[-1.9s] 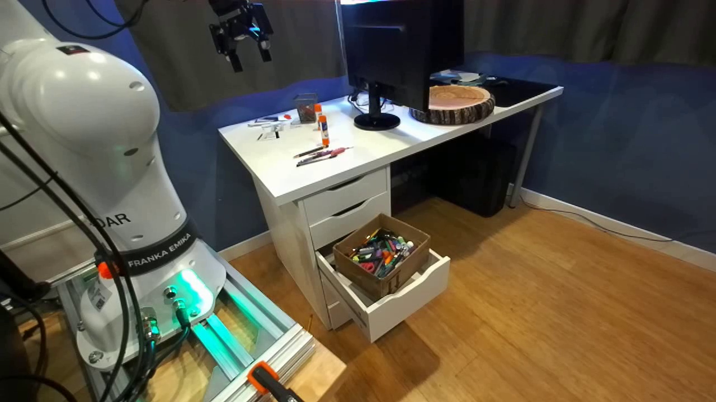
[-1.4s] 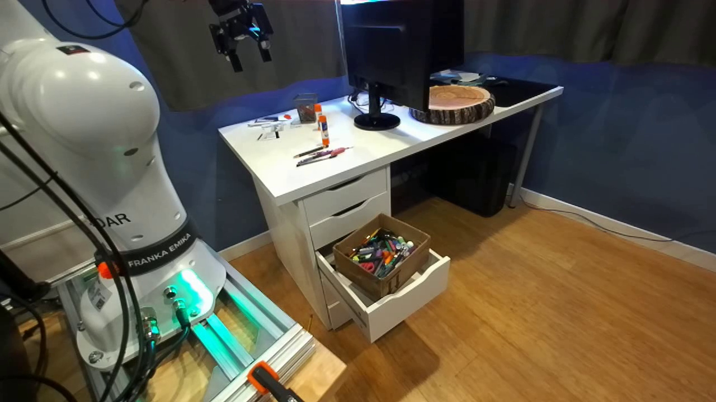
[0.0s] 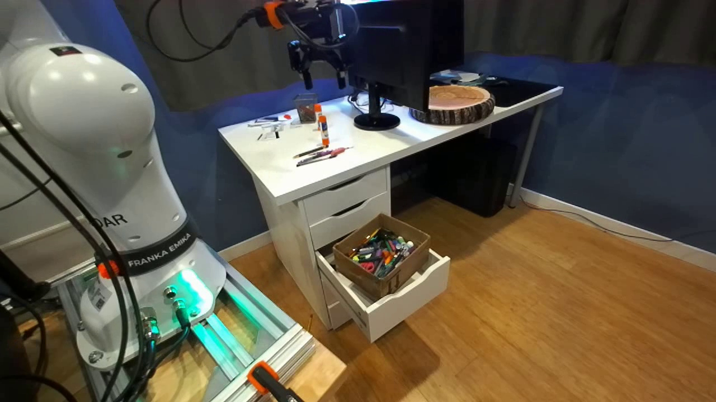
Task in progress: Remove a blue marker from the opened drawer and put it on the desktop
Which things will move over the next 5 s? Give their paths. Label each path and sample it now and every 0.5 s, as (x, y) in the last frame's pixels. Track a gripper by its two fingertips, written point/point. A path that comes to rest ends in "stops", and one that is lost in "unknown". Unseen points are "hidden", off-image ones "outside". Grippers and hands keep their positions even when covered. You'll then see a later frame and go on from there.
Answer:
gripper: (343, 87)/(312, 88) (354, 129)/(324, 123) (355, 133)/(324, 127) (369, 159)/(337, 151) (385, 204)/(355, 191) (395, 226)/(367, 212) (397, 228)/(370, 215) (402, 232)/(374, 220) (408, 237)/(379, 229) (411, 236)/(381, 230) (407, 238)/(381, 237)

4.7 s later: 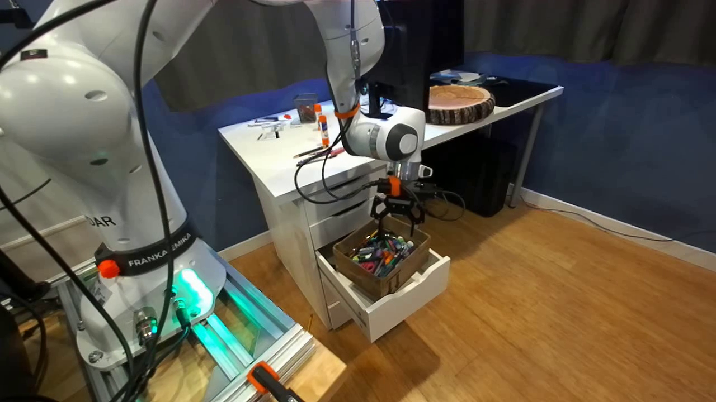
blue marker: (396, 245) (396, 245) (396, 245) (396, 245) (396, 245) (396, 245) (396, 245) (394, 238) (389, 227) (382, 208) (377, 179)
gripper: (410, 235)/(381, 232) (406, 239)/(385, 239) (403, 240)/(392, 241) (403, 244)/(393, 245) (402, 243)/(393, 245) (402, 245)/(393, 246) (400, 246)/(394, 247) (397, 241)/(391, 241) (394, 233)/(388, 234) (386, 217)/(379, 217) (383, 189)/(376, 190)

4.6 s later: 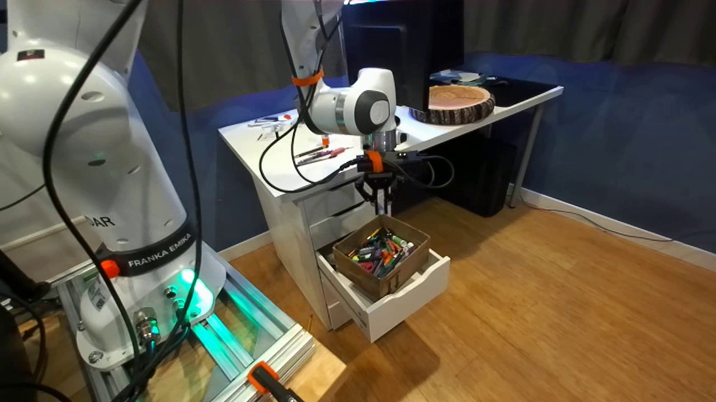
blue marker: (380, 203) (375, 174) (359, 162) (353, 153) (340, 141) (337, 144) (338, 149) (342, 154) stops
gripper: (385, 212)/(378, 213) (380, 182)/(373, 184) (365, 171)/(358, 173) (361, 164)/(354, 166) (346, 147)/(340, 148) (340, 152)/(334, 152) (343, 156)/(337, 156) (344, 158)/(334, 158) (350, 148)/(327, 150) (346, 131)/(318, 135) (354, 129)/(322, 132)

